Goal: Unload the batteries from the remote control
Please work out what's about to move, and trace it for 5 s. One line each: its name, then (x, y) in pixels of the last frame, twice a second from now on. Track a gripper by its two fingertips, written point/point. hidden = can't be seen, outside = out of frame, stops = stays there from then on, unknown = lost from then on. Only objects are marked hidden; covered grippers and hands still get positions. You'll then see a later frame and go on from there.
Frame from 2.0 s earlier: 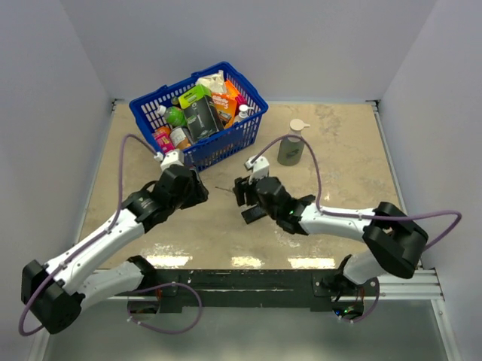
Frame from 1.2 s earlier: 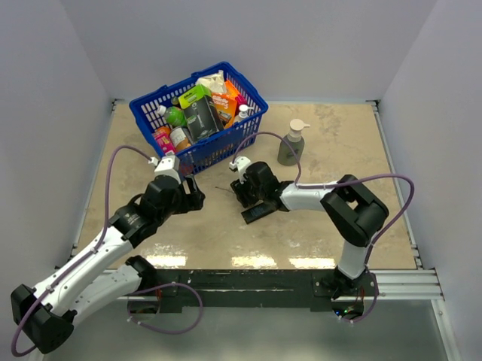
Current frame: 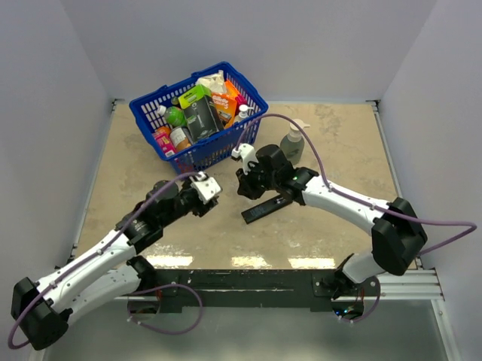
thin clear-handled screwdriver: hidden (232, 193) (233, 195) (238, 198) (242, 192) (246, 189) (243, 193) stops
robot's left gripper: (208, 181)/(218, 195) (221, 181)/(226, 197) (227, 185)/(231, 199) (234, 196)/(234, 196) (241, 189)/(241, 189) (244, 197)/(244, 197) (243, 200)/(243, 200) (242, 200)/(242, 200) (242, 200)/(242, 201) (243, 199)/(243, 200) (241, 199)/(244, 203)
robot's right gripper: (239, 191)/(241, 189) (238, 199)/(239, 197) (239, 200)/(240, 198) (241, 197)/(242, 195) (248, 170)/(261, 164) (243, 175)/(253, 170) (242, 184)/(250, 179) (242, 185)/(251, 180) (244, 186)/(254, 180) (244, 187)/(252, 182) (246, 184)/(247, 183)

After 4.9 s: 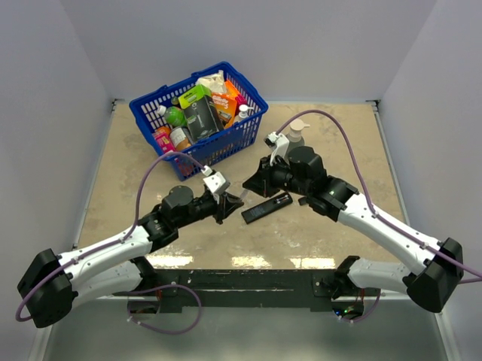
thin clear-handled screwdriver: (242, 196) (270, 186) (291, 183) hidden (289, 185) (276, 184) (278, 187) (284, 188) (285, 183) (277, 173) (276, 169)
robot's left gripper: (242, 200)/(243, 202) (237, 190)/(251, 204) (232, 182)/(246, 188) (231, 188)/(245, 193) (224, 191)/(238, 197) (223, 200)/(237, 206) (233, 209)/(245, 213) (251, 222)/(261, 227) (254, 225)/(264, 230) (227, 194)/(240, 196) (228, 198)/(240, 201)
robot's right gripper: (245, 183)/(246, 183) (275, 168)/(276, 167) (296, 172)/(297, 172) (299, 179)/(300, 179) (294, 176)/(295, 176) (277, 174)/(279, 174) (273, 180)/(274, 180) (290, 179)/(292, 179) (293, 171)/(294, 172) (278, 168)/(279, 168) (267, 159)/(268, 158)

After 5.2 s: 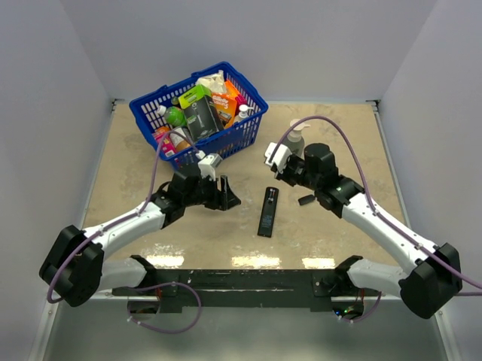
thin clear-handled screwdriver: (279, 170) (280, 180) (279, 186) (281, 183) (283, 180) (285, 179) (287, 180) (290, 180) (290, 179) (289, 181) (287, 182)
robot's left gripper: (228, 198)/(240, 201) (230, 202)/(241, 205) (232, 204)/(243, 207) (232, 205)/(243, 208) (239, 198)/(250, 199) (249, 196)/(259, 197) (260, 203)/(267, 205) (260, 204)/(265, 206) (260, 203)/(265, 204) (254, 196)/(260, 197) (251, 197)/(258, 198)
robot's right gripper: (273, 166)/(274, 165) (276, 180)/(276, 179) (274, 183)/(275, 181) (275, 181)/(275, 180) (279, 177)/(279, 176) (284, 175)/(284, 174) (288, 175)/(289, 174) (290, 175)/(291, 174) (290, 176)/(290, 175) (285, 180)/(286, 179) (282, 182)/(282, 180)

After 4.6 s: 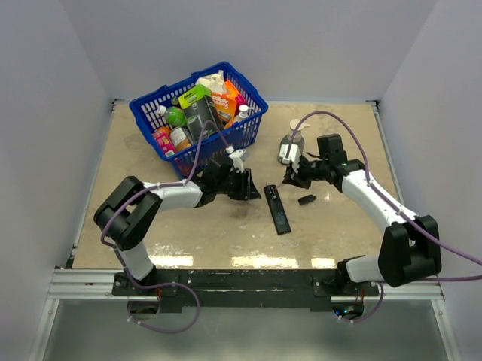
thin clear-handled screwdriver: (288, 181) (286, 183) (282, 180) (279, 177) (280, 175) (283, 171) (284, 171) (284, 179) (282, 181) stops
robot's right gripper: (283, 181)/(283, 179) (282, 182)/(282, 180) (277, 178)/(277, 176) (276, 174)/(277, 172) (278, 171)/(278, 170) (282, 166)/(283, 165) (282, 166)/(283, 165) (281, 177)/(281, 176) (279, 179)/(279, 177) stops

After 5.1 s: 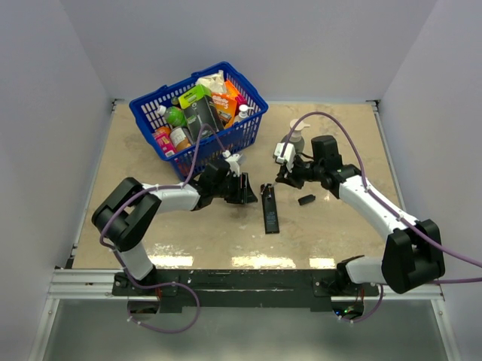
thin clear-handled screwdriver: (279, 181) (278, 180) (272, 180) (275, 177) (280, 173) (287, 176) (278, 184) (265, 192) (262, 207) (271, 204) (274, 197)
robot's left gripper: (248, 198)/(257, 199) (246, 198)/(254, 199) (205, 184)/(216, 182) (197, 200)/(197, 200) (199, 197)/(199, 197) (203, 192)/(204, 191) (219, 188)/(228, 188) (225, 190)/(233, 190) (230, 199)/(237, 199) (239, 193)/(246, 194) (241, 201)/(246, 202)
robot's right gripper: (276, 178)/(277, 177) (276, 177)/(276, 176) (274, 175)/(275, 174) (278, 172)/(279, 171) (283, 167)/(284, 166) (293, 169)/(295, 168) (282, 177)/(283, 176) (267, 187)/(267, 187) (263, 196)/(264, 195) (275, 194)/(276, 193) (280, 189)/(281, 188)

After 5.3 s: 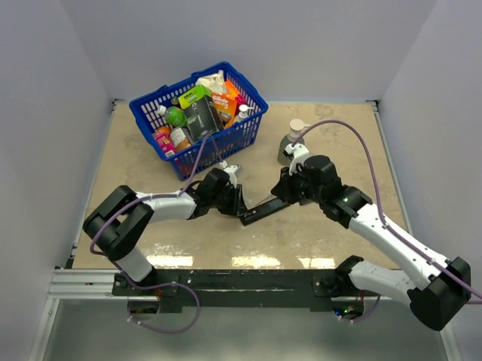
black remote control: (264, 211) (264, 210) (264, 210) (264, 210) (264, 210) (264, 210) (264, 210) (265, 211) (267, 214) (267, 216) (270, 220)
thin clear-handled screwdriver: (269, 198) (270, 214) (268, 216) (263, 215) (261, 216) (260, 218) (261, 220) (259, 220) (257, 221) stops
robot's left gripper: (243, 211)/(248, 211) (243, 215)/(248, 215) (244, 210)/(248, 211) (244, 215)/(248, 216) (247, 215)/(250, 215) (248, 214)/(249, 214) (248, 214)/(249, 214) (249, 214)/(249, 214) (243, 216)/(244, 216) (240, 219)/(240, 219) (240, 226)/(241, 226)
robot's right gripper: (274, 190)/(275, 190) (275, 207)/(276, 206) (271, 210)/(273, 209) (266, 213)/(267, 212) (262, 217)/(263, 216) (261, 220)/(262, 220) (263, 220)/(264, 219) (260, 222)/(261, 221) (257, 225)/(258, 224) (257, 225)/(259, 224) (255, 221)/(256, 220)

